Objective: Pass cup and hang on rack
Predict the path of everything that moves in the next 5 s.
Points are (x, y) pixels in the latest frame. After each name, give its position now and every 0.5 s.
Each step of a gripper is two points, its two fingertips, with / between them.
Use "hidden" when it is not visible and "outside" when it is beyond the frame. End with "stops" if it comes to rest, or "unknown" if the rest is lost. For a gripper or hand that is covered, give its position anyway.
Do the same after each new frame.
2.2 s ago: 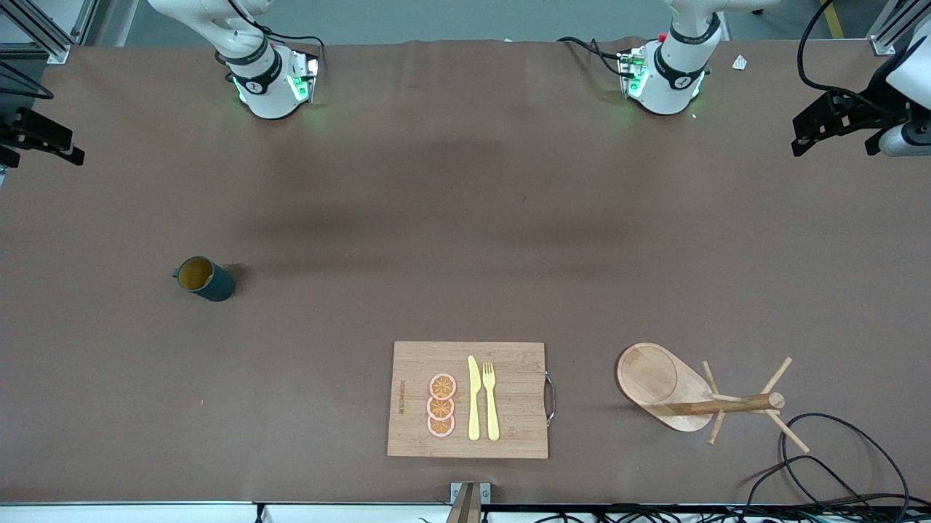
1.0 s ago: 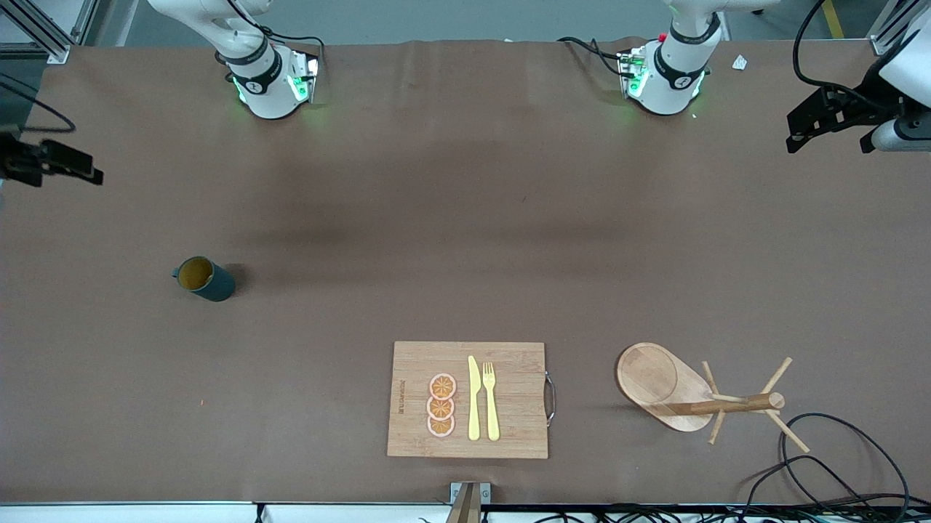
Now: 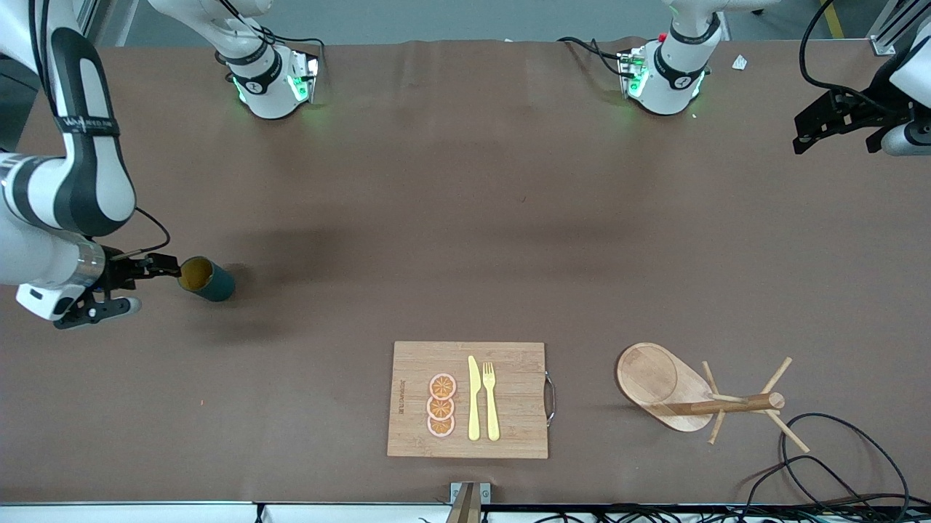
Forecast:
dark teal cup: (205, 279) (205, 279) (213, 277) (220, 275) (275, 265) (363, 248) (427, 243) (462, 243) (480, 239) stops
robot's left gripper: (798, 149)/(865, 147) (795, 153)/(862, 152) (790, 160)/(856, 159) (795, 161)/(861, 159) (796, 161)/(861, 159) (797, 160)/(862, 158) (798, 160)/(864, 158) (800, 156)/(867, 154) (800, 156)/(866, 154) (795, 156)/(861, 155) (755, 157)/(821, 158)
robot's right gripper: (132, 284)/(175, 272) (151, 294)/(187, 274) (173, 291)/(195, 279) (195, 281)/(196, 280) (235, 273)/(236, 273) (343, 248)/(345, 248) (412, 236)/(414, 236) (448, 242)/(449, 242) (464, 236)/(466, 237) (456, 237)/(477, 238) (432, 240)/(474, 240)

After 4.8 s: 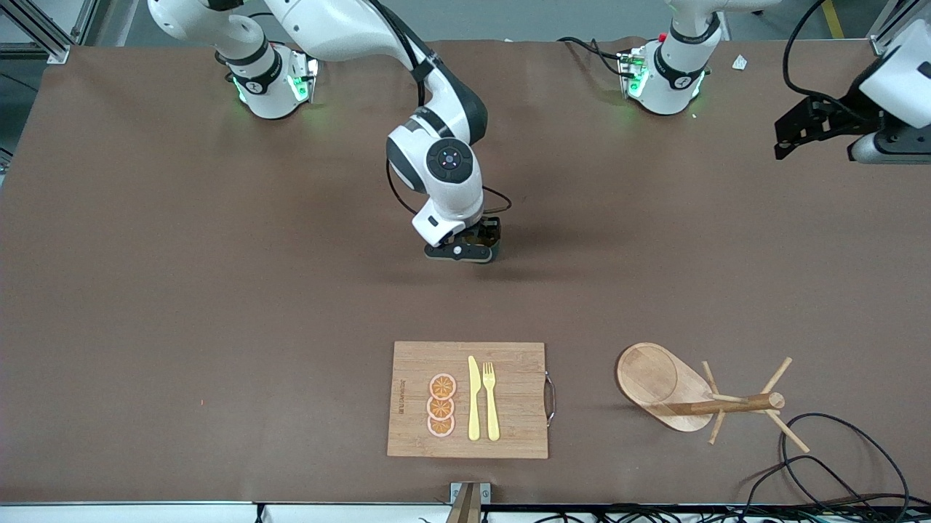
robot's left gripper: (780, 155)/(847, 155) (704, 161)/(768, 164) (556, 151)/(613, 149) (452, 148)/(499, 134) (428, 174)/(466, 156) (433, 200)/(463, 177) (444, 218)/(473, 196) (457, 231)/(478, 214) (460, 235)/(479, 218) (463, 230)/(473, 221) (454, 226)/(461, 221)
robot's right gripper: (450, 239)/(485, 240) (373, 247)/(418, 245) (198, 265)/(248, 260) (70, 245)/(126, 239) (51, 241)/(109, 236) (37, 243)/(98, 237) (37, 230)/(93, 226) (40, 212)/(96, 207) (60, 189)/(115, 185) (44, 179)/(101, 174) (34, 167)/(93, 162)

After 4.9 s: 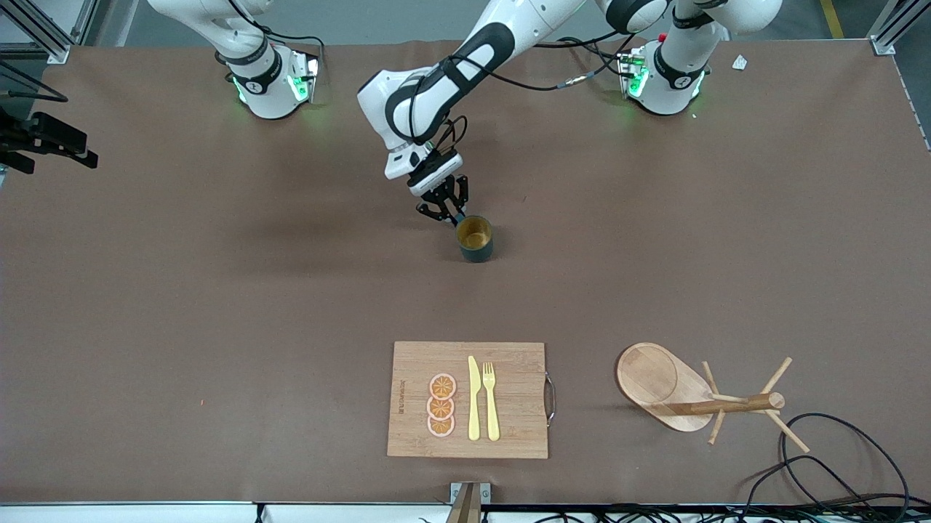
dark teal cup: (474, 238) (470, 240) (472, 239) (487, 244) (506, 256) (516, 264) (518, 280) (554, 302) (595, 325) (636, 347) (655, 352)
robot's left gripper: (458, 226)/(465, 221) (448, 228)/(456, 223) (448, 219)/(456, 214) (463, 227)/(471, 220) (488, 242)/(494, 234) (505, 251)/(508, 240) (512, 267)/(513, 256) (562, 303)/(561, 290) (613, 324)/(611, 311) (649, 344)/(646, 331) (667, 348)/(664, 335)

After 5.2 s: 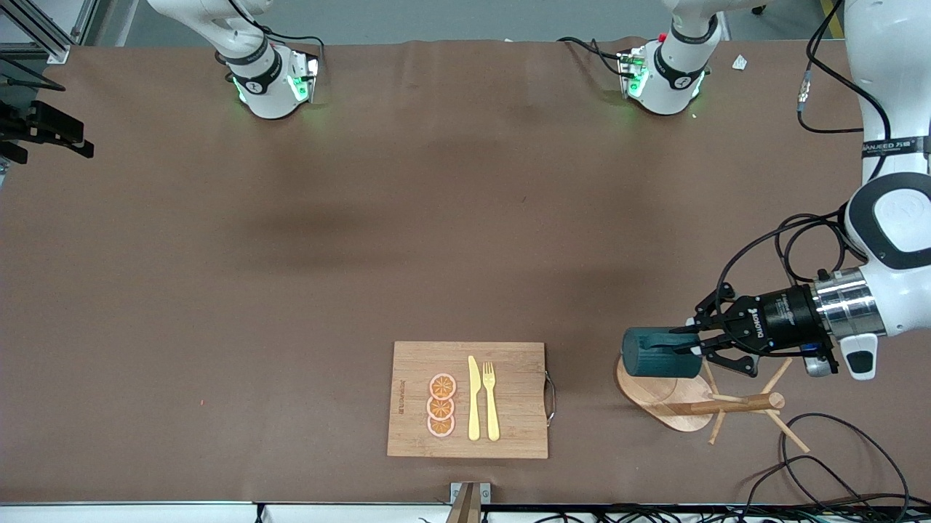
dark teal cup: (662, 353) (675, 361) (682, 365) (683, 369) (688, 378) (695, 387) (706, 391) (711, 392) stops
robot's left gripper: (675, 349)/(673, 337) (693, 356)/(690, 344) (700, 358)/(697, 346) (702, 362)/(699, 351) (706, 371)/(703, 360) (714, 379)/(710, 367) (724, 382)/(720, 371) (730, 384)/(726, 373) stops

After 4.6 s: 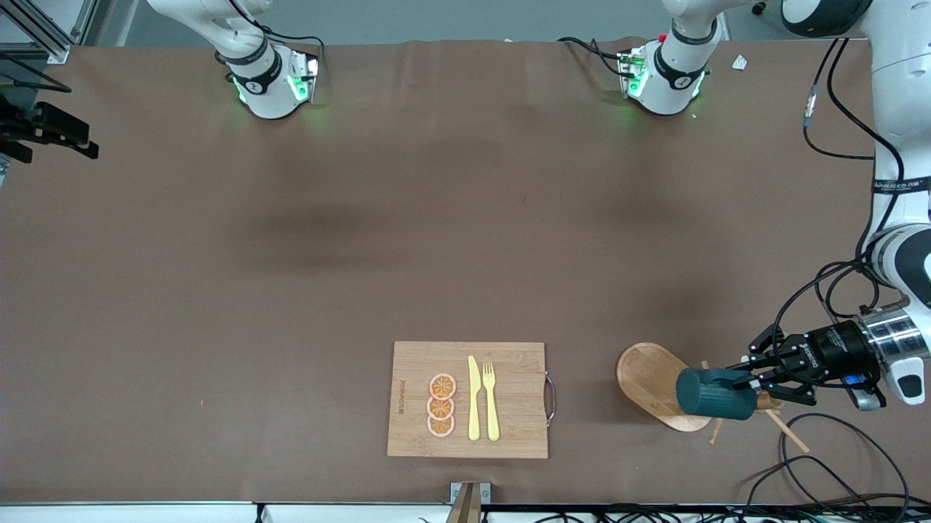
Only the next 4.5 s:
robot's left gripper: (735, 386)/(730, 375) (736, 388)/(730, 373) (769, 399)/(746, 351) (710, 349)/(716, 308) (633, 305)/(673, 281) (645, 259)/(701, 248) (706, 209)/(770, 200) (775, 172)/(846, 167) (794, 166)/(863, 162) (788, 167)/(856, 163)

